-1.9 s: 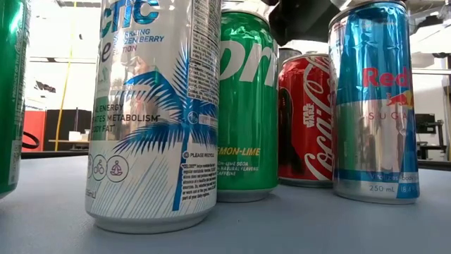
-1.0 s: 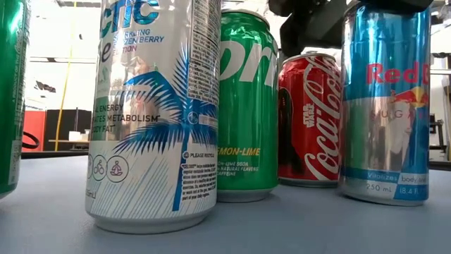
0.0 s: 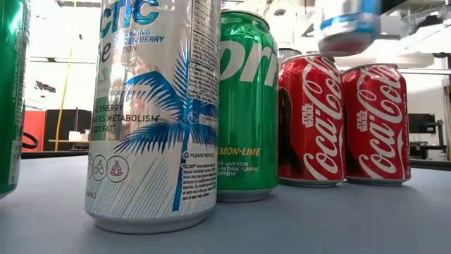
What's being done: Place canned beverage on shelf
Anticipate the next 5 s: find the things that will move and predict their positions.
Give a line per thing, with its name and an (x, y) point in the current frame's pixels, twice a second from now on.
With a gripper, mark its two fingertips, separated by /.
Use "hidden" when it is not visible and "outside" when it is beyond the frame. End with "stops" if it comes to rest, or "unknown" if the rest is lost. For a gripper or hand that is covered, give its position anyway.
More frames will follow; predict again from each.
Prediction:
blue and silver Red Bull can: (350, 4) (313, 4) hidden hidden hidden hidden hidden hidden hidden hidden hidden
robot's left gripper: outside outside (273, 3)/outside (259, 27)/(262, 19) (254, 34)/(257, 25) (253, 36)/(256, 27) (255, 42)/(259, 33) (254, 44)/(258, 34) (254, 45)/(258, 36) (254, 45)/(258, 36) (252, 48)/(257, 41)
robot's right gripper: (393, 1)/(371, 18) (394, 0)/(370, 15) (359, 16)/(348, 26) (344, 25)/(340, 33) (340, 27)/(337, 34) stops

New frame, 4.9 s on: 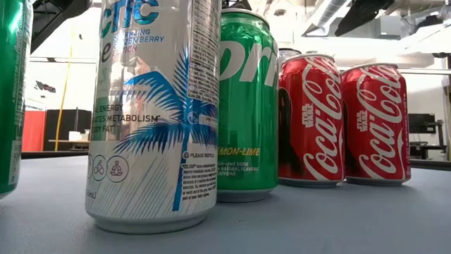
robot's left gripper: (252, 48)/(257, 40) (253, 48)/(259, 39) (254, 46)/(261, 34) (253, 18)/(260, 4) outside outside outside outside outside outside outside
robot's right gripper: (340, 27)/(337, 34) (340, 27)/(337, 34) (340, 27)/(337, 34) (316, 19)/(316, 26) (269, 40)/(273, 45) (249, 63)/(255, 65) (245, 67)/(251, 70) (266, 24)/(272, 28) (272, 49)/(277, 52) (255, 66)/(256, 69) (246, 63)/(246, 63)

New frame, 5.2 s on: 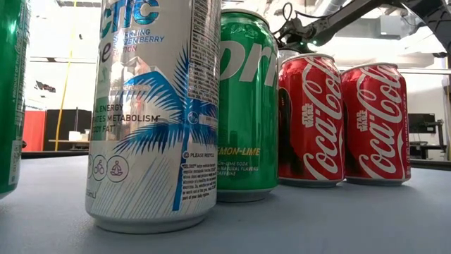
robot's left gripper: outside outside outside outside outside outside outside outside outside (236, 28)/(242, 21) (236, 41)/(242, 35)
robot's right gripper: (244, 63)/(244, 63) (271, 51)/(271, 51) (279, 53)/(279, 53) (267, 64)/(267, 64) (263, 74)/(263, 74) (267, 42)/(267, 42) (252, 31)/(252, 31) (245, 52)/(245, 52) (271, 15)/(271, 16) (279, 20)/(279, 23) (280, 22)/(280, 25)

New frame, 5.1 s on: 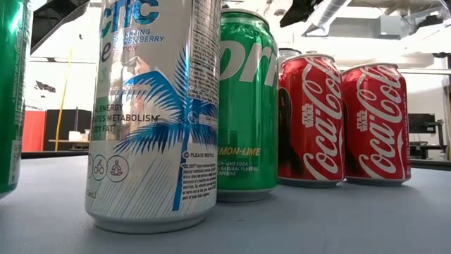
robot's left gripper: (237, 43)/(243, 38) (235, 50)/(241, 46) (235, 50)/(239, 47) (234, 50)/(238, 47) (232, 48)/(237, 44) (231, 48)/(236, 45) (229, 48)/(234, 45) (227, 47)/(232, 45) stops
robot's right gripper: (280, 22)/(280, 26) (280, 22)/(280, 26) (280, 22)/(280, 25) (280, 22)/(280, 26) (280, 22)/(280, 26) (280, 22)/(280, 26) (280, 22)/(280, 26) (280, 22)/(280, 26) (280, 22)/(280, 26) (280, 26)/(279, 29) (275, 33)/(275, 36)

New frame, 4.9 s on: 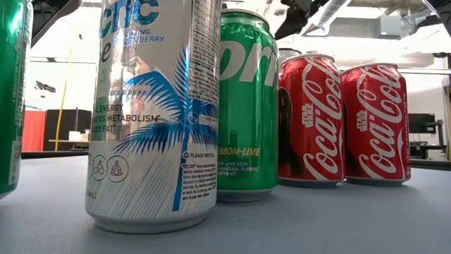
robot's left gripper: (225, 47)/(230, 43) (228, 44)/(233, 41) (227, 24)/(233, 19) outside outside outside outside outside outside outside outside
robot's right gripper: (275, 34)/(275, 37) (278, 34)/(278, 37) (281, 47)/(281, 51) (277, 77)/(277, 77) (269, 80)/(269, 80) (260, 76)/(260, 76) (269, 42)/(269, 42) outside outside outside outside

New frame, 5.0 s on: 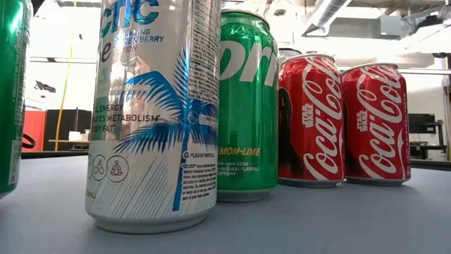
slim white and blue can: (283, 111) (283, 111) (283, 111) (284, 111) (288, 109) (295, 79) (301, 47) (291, 21) (278, 6) hidden hidden
robot's left gripper: outside (322, 4)/outside (302, 47)/(275, 42) (302, 51)/(274, 53) (307, 42)/(281, 44) (307, 13)/(287, 13) outside outside outside outside (209, 2)/(196, 0)
robot's right gripper: outside outside outside outside outside outside outside outside outside outside (294, 6)/(294, 6)

